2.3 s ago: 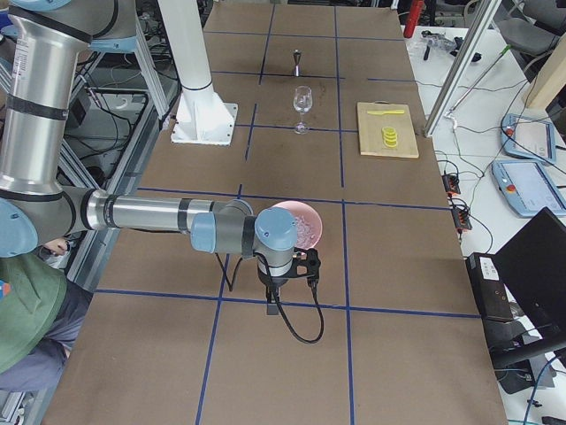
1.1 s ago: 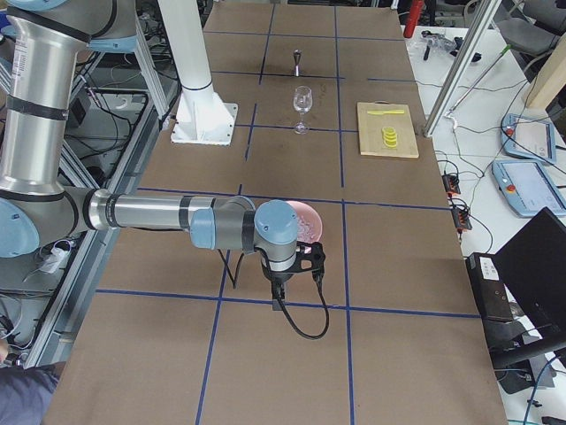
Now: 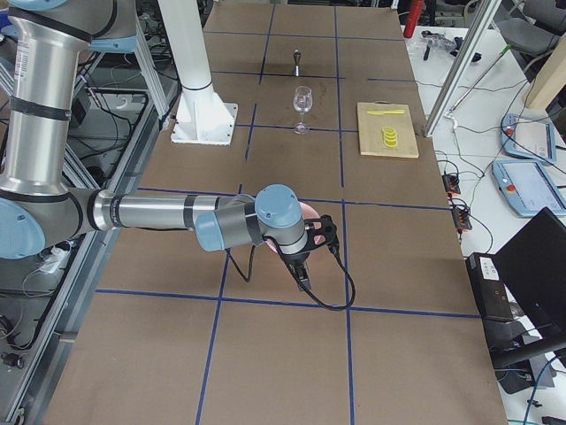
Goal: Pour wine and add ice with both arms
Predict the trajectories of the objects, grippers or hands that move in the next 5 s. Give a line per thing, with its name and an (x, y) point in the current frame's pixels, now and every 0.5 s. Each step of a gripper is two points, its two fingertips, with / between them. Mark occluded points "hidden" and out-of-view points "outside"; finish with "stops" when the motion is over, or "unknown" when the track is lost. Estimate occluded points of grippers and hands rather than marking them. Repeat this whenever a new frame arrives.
robot's left gripper: outside outside/(323, 2) (329, 8)/(319, 15) (322, 25)/(315, 33) (309, 39)/(304, 47) (301, 47)/(296, 56) (299, 56)/(294, 65) (297, 60)/(293, 69) (297, 62)/(293, 71) (297, 64)/(293, 73) (298, 67)/(295, 73)

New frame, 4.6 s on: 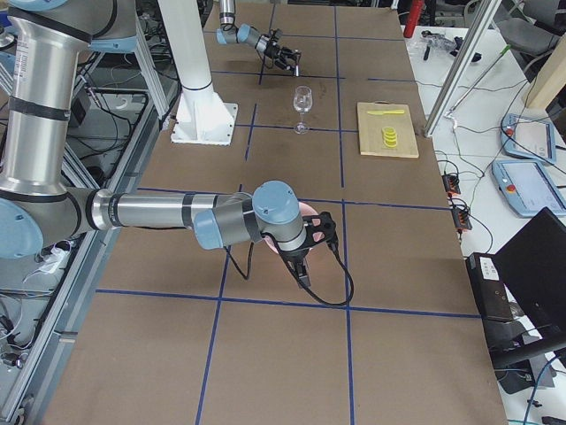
steel jigger: (297, 63) (297, 63) (297, 63) (297, 63) (297, 62) (298, 62) (299, 60) (303, 57) (306, 55) (310, 62) (312, 67)
robot's left gripper: (297, 64)/(293, 73) (298, 67)/(295, 73) (299, 68)/(297, 71) (299, 67)/(298, 70) (299, 66)/(298, 70) (300, 66)/(299, 69) (300, 65)/(299, 67) (302, 59)/(300, 61) (308, 58)/(307, 60) (314, 67)/(312, 70) (316, 72)/(314, 76)

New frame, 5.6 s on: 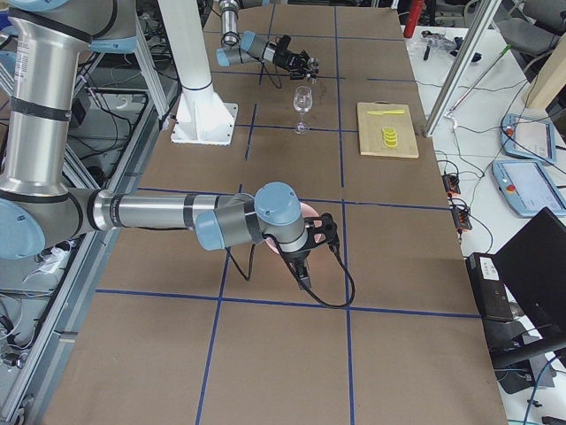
steel jigger: (312, 70) (309, 70) (306, 70) (304, 70) (303, 69) (304, 68) (304, 67) (305, 64) (306, 62) (308, 58) (303, 53)
robot's left gripper: (317, 76)/(316, 79) (316, 75)/(314, 79) (311, 74)/(310, 79) (309, 72)/(308, 77) (309, 72)/(308, 76) (310, 70)/(309, 75) (311, 68)/(310, 72) (312, 66)/(311, 70) (313, 62)/(312, 67) stops

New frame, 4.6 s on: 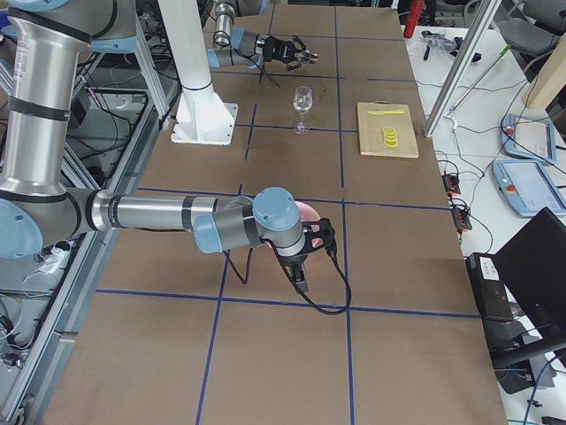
steel jigger: (308, 58) (303, 53) (298, 48) (295, 45) (297, 45) (303, 47) (308, 50) (310, 54) (309, 57) (308, 60) (306, 62)
robot's left gripper: (314, 60)/(313, 65) (311, 59)/(309, 64) (305, 55)/(302, 59) (299, 49)/(297, 52) (300, 51)/(297, 53) (305, 53)/(304, 54) (310, 55)/(310, 57) (313, 59)/(312, 61) (312, 61)/(311, 63) (310, 63)/(309, 65) (309, 68)/(308, 70)

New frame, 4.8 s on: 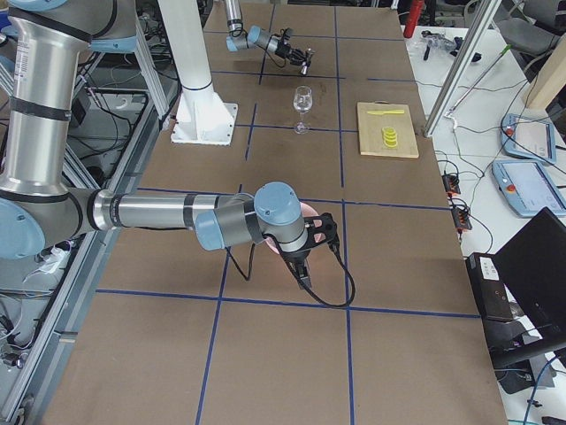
robot's left gripper: (309, 67)/(308, 69) (308, 68)/(308, 71) (308, 65)/(306, 72) (308, 62)/(305, 70) (310, 53)/(308, 61) (313, 50)/(309, 58) (330, 42)/(324, 52) (349, 16)/(342, 28) outside/(338, 5) outside/(317, 0) outside
robot's right gripper: (300, 252)/(307, 282) (300, 252)/(307, 282) (300, 252)/(307, 282) (300, 251)/(307, 282) (300, 251)/(307, 282) (300, 251)/(307, 282) (300, 251)/(307, 281) (300, 251)/(307, 282) (300, 251)/(307, 282) (300, 251)/(307, 281) (304, 219)/(309, 248)

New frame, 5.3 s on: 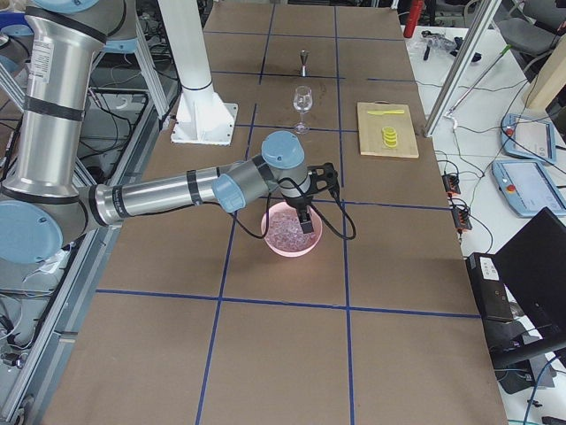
clear ice cube: (299, 232) (299, 232) (299, 232) (299, 232) (299, 232) (299, 232) (298, 229) (297, 226) (306, 191) (316, 152) (323, 125)
robot's right gripper: (303, 201)/(309, 228) (298, 192)/(304, 217) (293, 206)/(297, 224) (290, 218)/(296, 233) (293, 220)/(300, 233) (292, 221)/(299, 233) (290, 223)/(296, 233) (292, 225)/(296, 231) (300, 206)/(303, 212) (316, 157)/(319, 163) (320, 104)/(322, 110)

